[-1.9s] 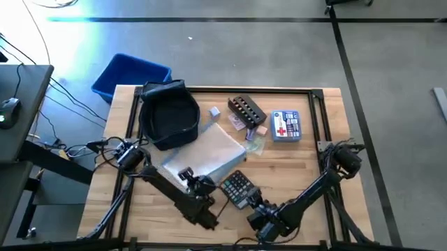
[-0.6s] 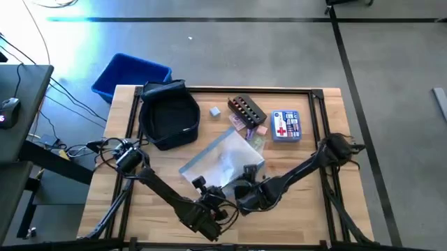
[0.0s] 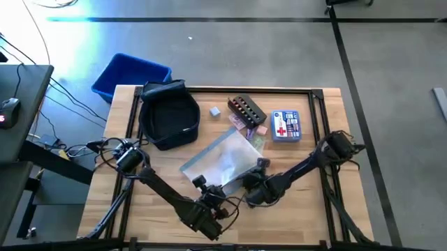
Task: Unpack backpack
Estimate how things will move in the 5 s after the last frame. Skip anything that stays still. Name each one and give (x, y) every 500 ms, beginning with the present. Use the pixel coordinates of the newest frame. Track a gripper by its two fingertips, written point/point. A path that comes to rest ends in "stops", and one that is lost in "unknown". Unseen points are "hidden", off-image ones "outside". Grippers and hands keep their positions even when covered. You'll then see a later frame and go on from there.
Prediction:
translucent zip pouch with blue edges: (223, 162) (222, 162) (219, 163) (211, 167) (213, 166) (213, 166) (214, 166) (215, 166) (218, 164) stops
black calculator: (228, 166) (223, 162) (218, 161) (209, 161) (209, 161) (210, 160) (210, 160) (211, 160) (215, 160) stops
pale green packet: (255, 144) (255, 144) (255, 144) (255, 144) (255, 144) (255, 144) (255, 144) (257, 170) (244, 180) hidden hidden
right gripper: (235, 176)/(238, 181) (230, 179)/(233, 182) (222, 176)/(224, 179) (229, 187)/(231, 190) (255, 172)/(256, 175) (256, 151)/(258, 158) (256, 145)/(257, 150) (258, 171)/(259, 173) (245, 181)/(246, 183) (229, 175)/(230, 178) (223, 175)/(225, 180)

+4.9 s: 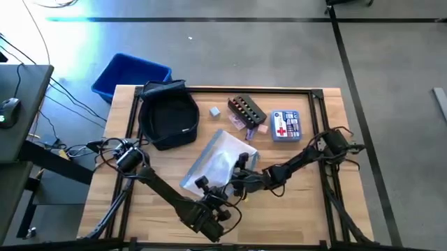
translucent zip pouch with blue edges: (219, 165) (221, 164) (221, 163) (222, 162) (222, 162) (222, 161) (222, 161) (221, 162) (217, 165) (210, 169) (209, 169)
black calculator: (217, 160) (218, 160) (218, 159) (219, 159) (219, 159) (219, 158) (219, 158) (218, 159) (214, 161) (207, 165) (205, 165)
pink eraser: (263, 129) (263, 129) (263, 129) (263, 132) (265, 136) (266, 140) hidden hidden hidden hidden hidden
right gripper: (221, 174)/(222, 178) (233, 178)/(236, 190) (255, 140)/(257, 150) (264, 127)/(265, 137) (265, 132)/(266, 141) (266, 136)/(267, 144) (253, 148)/(254, 155) (230, 164)/(232, 170) (222, 167)/(223, 173) (223, 161)/(224, 167) (219, 154)/(221, 160)

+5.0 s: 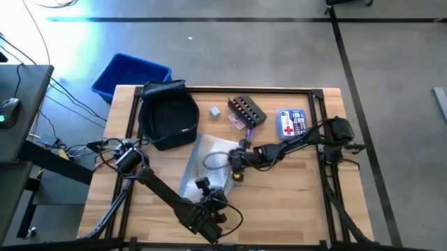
translucent zip pouch with blue edges: (209, 169) (207, 171) (208, 172) (208, 172) (208, 172) (208, 172) (208, 172) (208, 172) (207, 175) (205, 177) (203, 179)
black calculator: (205, 165) (203, 167) (203, 167) (203, 167) (203, 167) (203, 167) (203, 167) (203, 167) (203, 170) (201, 173) (199, 175)
purple packet: (250, 133) (250, 133) (250, 133) (250, 133) (250, 133) (251, 132) (257, 143) (241, 189) (226, 186) (208, 171) (204, 169)
left gripper: (222, 189)/(223, 190) (221, 189)/(223, 190) (221, 189)/(223, 190) (221, 189)/(223, 190) (221, 189)/(223, 190) (221, 189)/(223, 190) (221, 189)/(223, 190) (221, 189)/(223, 190) (217, 194)/(218, 195) (214, 198)/(216, 199) (214, 198)/(216, 199)
right gripper: (219, 154)/(221, 160) (215, 152)/(216, 159) (237, 158)/(238, 163) (246, 136)/(251, 140) (247, 134)/(254, 137) (249, 133)/(252, 135) (256, 145)/(258, 147) (249, 192)/(251, 195) (228, 185)/(230, 188) (211, 174)/(212, 178) (220, 170)/(221, 178)

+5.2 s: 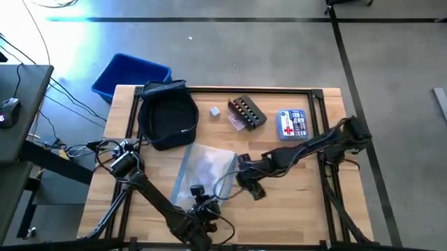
pink patterned square packet: (237, 121) (237, 121) (237, 121) hidden hidden hidden hidden hidden (228, 139) stops
black box with knobs: (247, 112) (247, 112) (247, 112) (248, 113) (248, 113) (250, 116) (251, 121) stops
left gripper: (215, 197)/(217, 198) (217, 197)/(224, 199) (236, 146)/(243, 151) (238, 135)/(244, 140) (240, 124)/(244, 129) (242, 120)/(246, 125) (245, 121)/(250, 127) (247, 121)/(252, 128) (248, 121)/(254, 128) (241, 130)/(247, 137) (215, 167)/(219, 174)
right gripper: (228, 169)/(228, 179) (264, 148)/(265, 157) (270, 107)/(267, 115) (264, 108)/(262, 116) (258, 108)/(257, 117) (255, 109)/(256, 118) (255, 110)/(257, 119) (255, 111)/(259, 120) (257, 111)/(261, 120) (255, 114)/(258, 123) (241, 131)/(242, 139)

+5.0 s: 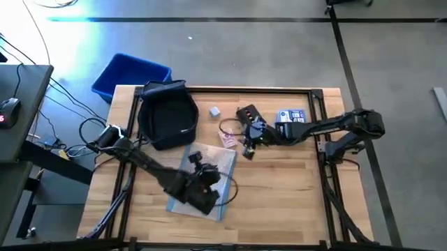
pink patterned square packet: (228, 138) (228, 138) (228, 138) (228, 138) (228, 138) hidden hidden hidden hidden (219, 199) (213, 189)
left gripper: (215, 167)/(219, 174) (208, 181)/(210, 184) (206, 180)/(207, 183) (206, 180)/(207, 183) (206, 180)/(207, 183) (206, 180)/(207, 183) (206, 180)/(207, 183) (200, 182)/(201, 184) (184, 186)/(185, 189) (170, 190)/(172, 192) (179, 190)/(181, 192)
right gripper: (241, 131)/(242, 139) (224, 132)/(230, 141) (223, 135)/(230, 141) (224, 137)/(230, 141) (225, 138)/(229, 142) (226, 140)/(229, 143) (226, 141)/(229, 144) (224, 150)/(227, 153) (220, 172)/(222, 174) (216, 192)/(218, 195) (212, 187)/(214, 189)

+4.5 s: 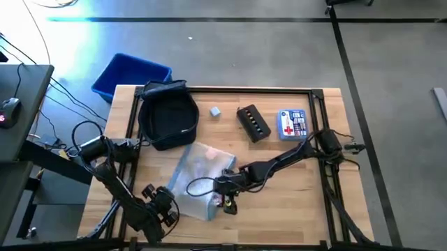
translucent zip pouch with blue edges: (200, 181) (205, 178) (210, 175) stops
black calculator: (196, 179) (200, 177) (205, 174) stops
pink eraser: (211, 154) (219, 155) (226, 155) stops
pink patterned square packet: (219, 199) (213, 189) (207, 180) (205, 173) stops
left gripper: (170, 190)/(172, 192) (179, 190)/(181, 192) (188, 190)/(190, 192) (185, 188)/(187, 190) (186, 187)/(188, 190) (187, 188)/(189, 191) stops
right gripper: (216, 192)/(218, 195) (212, 187)/(214, 189) (208, 181)/(210, 183) (207, 177)/(210, 181) (219, 187)/(222, 195) (216, 150)/(221, 156) (214, 110)/(221, 116) (210, 109)/(219, 114) (210, 109)/(218, 114) (210, 110)/(218, 114) (209, 113)/(216, 117)

